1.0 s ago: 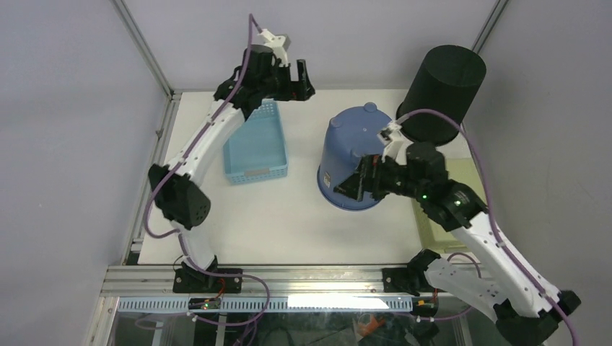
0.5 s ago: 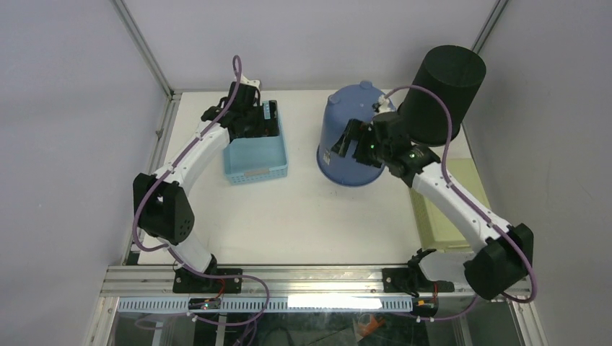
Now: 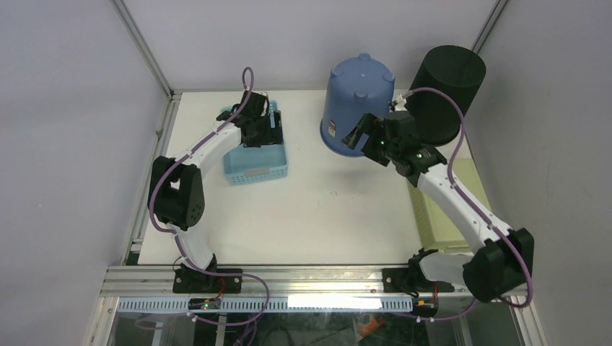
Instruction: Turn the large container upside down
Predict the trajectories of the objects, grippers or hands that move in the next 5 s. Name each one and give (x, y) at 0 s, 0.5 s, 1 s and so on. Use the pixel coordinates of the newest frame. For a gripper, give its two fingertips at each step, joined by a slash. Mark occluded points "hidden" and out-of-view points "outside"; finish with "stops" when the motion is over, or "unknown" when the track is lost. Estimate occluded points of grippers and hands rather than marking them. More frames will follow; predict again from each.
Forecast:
light blue perforated basket: (254, 142) (261, 135) (279, 117) (294, 149) (297, 163) (298, 167) (298, 167) (293, 168) (287, 168) (272, 162) (267, 157)
robot's left gripper: (261, 145)/(282, 142) (286, 153)/(287, 153) (296, 125)/(297, 125) (298, 152)/(298, 152) (297, 162)/(298, 161) (293, 171)/(298, 161) (288, 167)/(290, 165) (284, 162)/(284, 162) (273, 164)/(273, 163) (251, 157)/(251, 157) (232, 156)/(237, 151)
robot's right gripper: (344, 140)/(366, 151) (361, 160)/(383, 172) (358, 161)/(380, 174) (362, 158)/(384, 170) (359, 160)/(380, 173) (340, 166)/(358, 178) (314, 164)/(330, 177) (305, 161)/(320, 174) (290, 155)/(304, 167) (263, 152)/(277, 164) (275, 162)/(294, 171)

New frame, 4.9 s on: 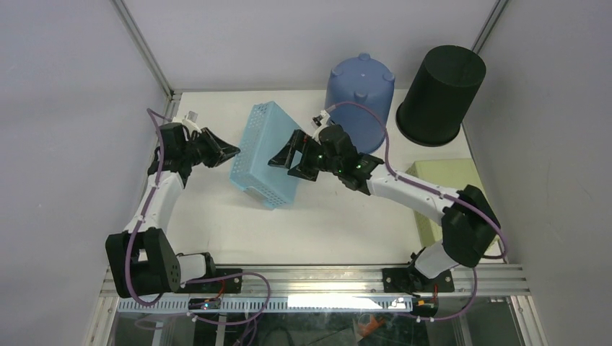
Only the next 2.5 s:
light blue perforated basket: (269, 156) (257, 165) (258, 165) (257, 157) (258, 140) (258, 136)
robot's left gripper: (237, 152)/(239, 149) (219, 157)/(231, 147) (271, 182)/(290, 184) (261, 190)/(281, 190) (255, 144)/(282, 141) (239, 148)/(266, 145)
robot's right gripper: (269, 162)/(288, 171) (305, 168)/(328, 176) (346, 166)/(373, 175) (354, 166)/(381, 176) (367, 159)/(398, 169) (403, 148)/(435, 162)

